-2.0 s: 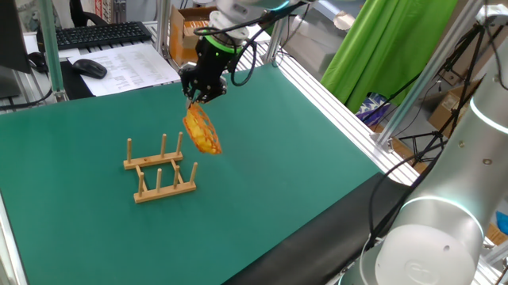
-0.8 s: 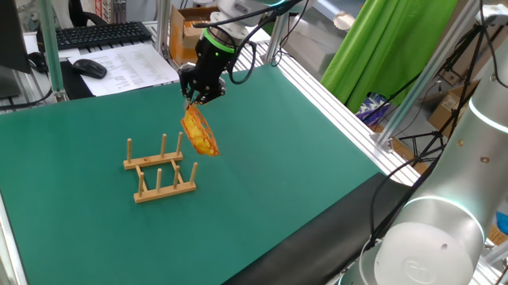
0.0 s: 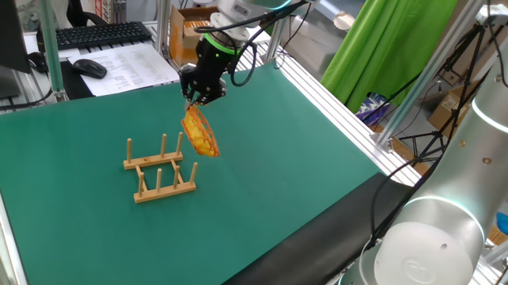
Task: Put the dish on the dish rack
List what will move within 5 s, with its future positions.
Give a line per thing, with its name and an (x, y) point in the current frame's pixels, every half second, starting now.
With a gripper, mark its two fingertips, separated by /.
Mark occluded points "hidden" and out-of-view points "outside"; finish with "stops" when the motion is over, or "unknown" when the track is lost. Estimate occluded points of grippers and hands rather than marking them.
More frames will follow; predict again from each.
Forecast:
orange and yellow woven dish: (200, 131) (198, 132) (193, 129) (194, 124) (195, 119) (196, 117) (201, 114) (202, 112) (192, 119) (183, 121) (175, 119)
gripper: (186, 110)/(187, 110) (184, 109)/(185, 109) (181, 103)/(182, 104) (181, 93)/(182, 93) (181, 93)/(182, 94) (182, 94)/(183, 95) (182, 94)/(183, 94) (180, 95)/(181, 95) (167, 103)/(168, 103) (158, 105)/(159, 105) (155, 98)/(156, 98)

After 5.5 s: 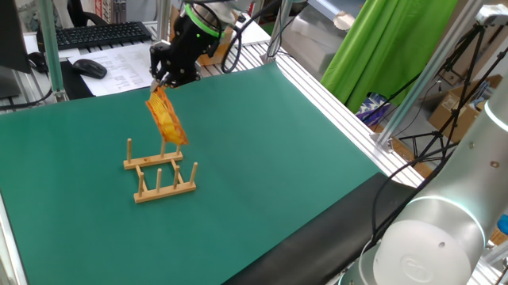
orange and yellow woven dish: (167, 117) (167, 114) (162, 117) (156, 118) (155, 120) (154, 121) (150, 123) (146, 125) (146, 125) (149, 123) (150, 122)
gripper: (152, 91)/(153, 91) (149, 89)/(150, 90) (148, 92)/(149, 92) (142, 93)/(143, 94) (139, 95)/(140, 95) (138, 96)/(139, 97) stops

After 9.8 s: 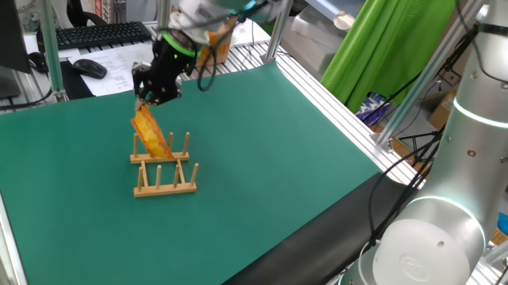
orange and yellow woven dish: (152, 133) (155, 133) (158, 135) (161, 142) (162, 144) stops
gripper: (138, 110)/(139, 111) (140, 110)/(141, 110) (143, 111)/(144, 112) (146, 119)/(147, 120) (148, 121)/(149, 122) (147, 123)/(151, 125) (147, 119)/(162, 123) (145, 113)/(175, 118) (161, 110)/(190, 109) (182, 106)/(201, 102) (204, 107)/(211, 105)

